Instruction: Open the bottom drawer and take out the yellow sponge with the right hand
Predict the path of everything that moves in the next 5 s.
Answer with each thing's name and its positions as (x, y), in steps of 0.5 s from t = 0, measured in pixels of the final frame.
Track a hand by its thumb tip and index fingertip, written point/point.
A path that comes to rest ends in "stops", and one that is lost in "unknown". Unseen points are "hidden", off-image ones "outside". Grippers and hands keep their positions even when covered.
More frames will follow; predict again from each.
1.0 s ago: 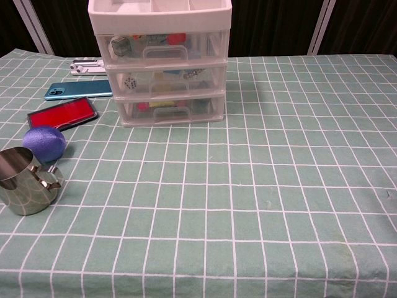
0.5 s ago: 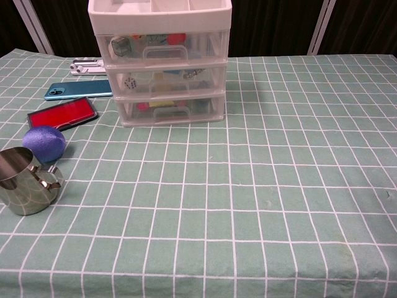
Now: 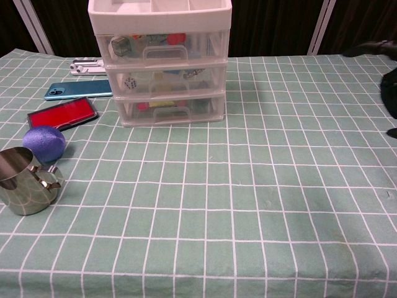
yellow sponge: (162, 102) (162, 102) (162, 102) (162, 102) (163, 102) (166, 105) (167, 112) (167, 112) (168, 112) (170, 118) (176, 134)
clear plastic drawer: (172, 106) (172, 106) (172, 106) (172, 105) (173, 106) (177, 109) (178, 115) (178, 115) (178, 115) (181, 121) (188, 132)
white three-drawer organizer: (165, 56) (165, 56) (165, 56) (165, 56) (167, 56) (172, 56) stops
silver robot hand: (388, 133)/(344, 54) (270, 127)/(222, 96) (208, 126)/(178, 116) (201, 126)/(175, 116) (199, 127)/(177, 115) (203, 131)/(182, 118) (206, 143)/(181, 132) (217, 125)/(171, 97) (226, 125)/(197, 103) (231, 133)/(216, 124) (246, 149)/(227, 140)

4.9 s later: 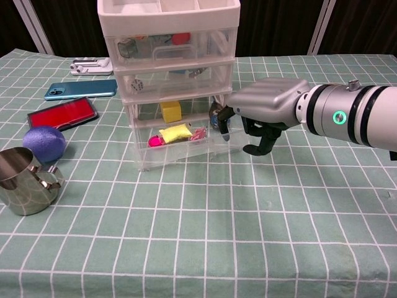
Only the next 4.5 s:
yellow sponge: (176, 133) (180, 137) (180, 137) (180, 137) (180, 137) (181, 133) (188, 124) (205, 116) (244, 164) (236, 191)
silver robot hand: (244, 148)/(226, 139) (251, 153)/(231, 143) (228, 104)/(180, 71) (207, 127)/(167, 106) (194, 142)/(162, 130) (192, 142)/(168, 134) (187, 134)/(182, 130) (198, 127)/(194, 122) (239, 170)/(222, 155) (240, 176)/(173, 124)

